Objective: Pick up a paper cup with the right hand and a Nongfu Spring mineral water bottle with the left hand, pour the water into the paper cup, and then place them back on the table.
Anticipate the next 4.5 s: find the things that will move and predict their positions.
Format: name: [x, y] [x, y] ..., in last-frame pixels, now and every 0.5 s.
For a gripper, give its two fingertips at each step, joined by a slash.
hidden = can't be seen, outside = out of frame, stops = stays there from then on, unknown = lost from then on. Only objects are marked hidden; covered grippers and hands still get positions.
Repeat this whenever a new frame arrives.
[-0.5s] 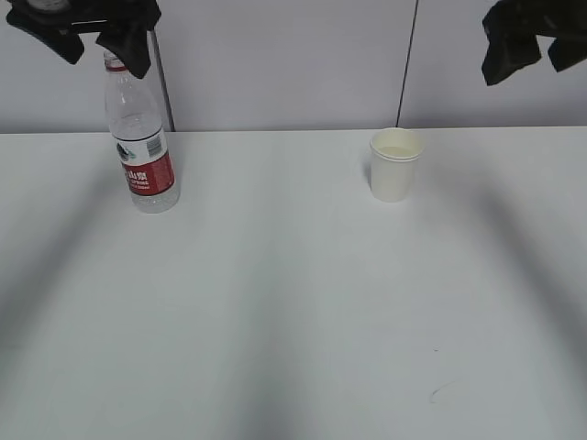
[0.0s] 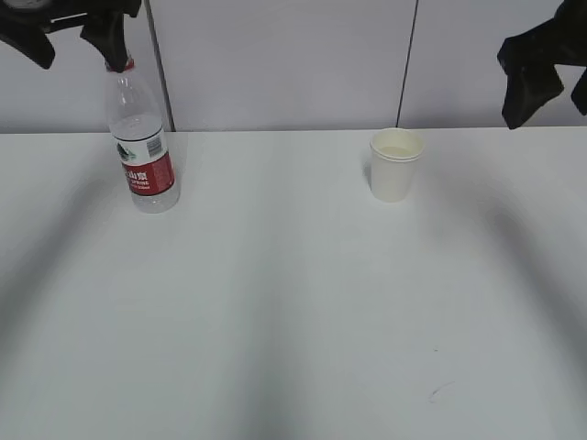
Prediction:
robot's left gripper: [58, 57]/[109, 60] outside/[40, 110] outside outside stops
robot's right gripper: [514, 116]/[574, 105] [513, 126]/[575, 121] outside outside outside outside outside outside stops

